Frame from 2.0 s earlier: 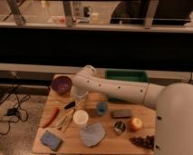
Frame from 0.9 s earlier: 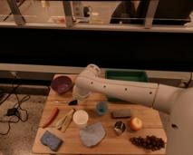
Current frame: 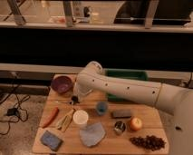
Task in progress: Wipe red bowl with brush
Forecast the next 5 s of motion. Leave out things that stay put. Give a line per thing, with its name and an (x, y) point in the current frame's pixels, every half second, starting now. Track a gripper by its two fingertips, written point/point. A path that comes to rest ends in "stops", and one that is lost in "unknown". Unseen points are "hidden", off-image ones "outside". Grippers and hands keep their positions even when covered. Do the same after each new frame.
black-handled brush: (74, 100) (74, 98) (75, 96) (76, 94) (77, 91) (78, 86) (78, 81) (80, 79) (83, 79) (86, 79) (85, 77)
robot's right gripper: (76, 97)/(76, 96) (75, 95)/(75, 94) (77, 94)/(76, 93) (78, 91)/(77, 90) (79, 89)/(78, 88) (81, 83)/(80, 82) (81, 79)/(80, 78) (82, 76)/(82, 75) (86, 76)/(86, 75) (90, 77)/(89, 76) (88, 74)/(87, 73)

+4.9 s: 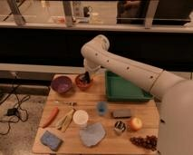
black-handled brush: (86, 78) (81, 76) (78, 75) (79, 77) (79, 78) (83, 78) (86, 77) (86, 76) (83, 75) (79, 76) (79, 78)
robot's right gripper: (88, 75)/(88, 74) (84, 72)/(83, 72) (80, 72)/(80, 71) (81, 73)/(80, 72) (81, 75)/(80, 74) (86, 75)/(86, 74) (89, 73)/(88, 72) (89, 72)/(88, 71) (85, 71)/(85, 70) (81, 72)/(80, 71) (81, 74)/(80, 73)

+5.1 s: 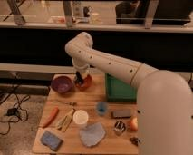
black-handled brush: (79, 78) (82, 79) (84, 78) (85, 76) (82, 76) (80, 77) (78, 78) (82, 78) (84, 75) (86, 75) (87, 81)
robot's right gripper: (81, 75)/(80, 74) (84, 76)/(83, 76) (88, 74)/(87, 73) (87, 72)/(86, 71) (84, 71)/(84, 70) (82, 72)/(81, 71) (81, 73)/(80, 73) (85, 74)/(84, 73) (87, 70)/(86, 69) (89, 70)/(88, 69) (90, 77)/(90, 76)

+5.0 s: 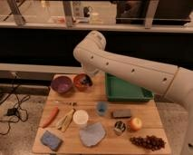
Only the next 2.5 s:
black-handled brush: (87, 81) (91, 89) (91, 95) (86, 97) (84, 97) (84, 98)
robot's right gripper: (90, 77)/(90, 76) (96, 84)/(95, 83) (96, 92)/(95, 91) (90, 93)/(89, 92) (91, 99)/(84, 91) (92, 103)/(82, 90)

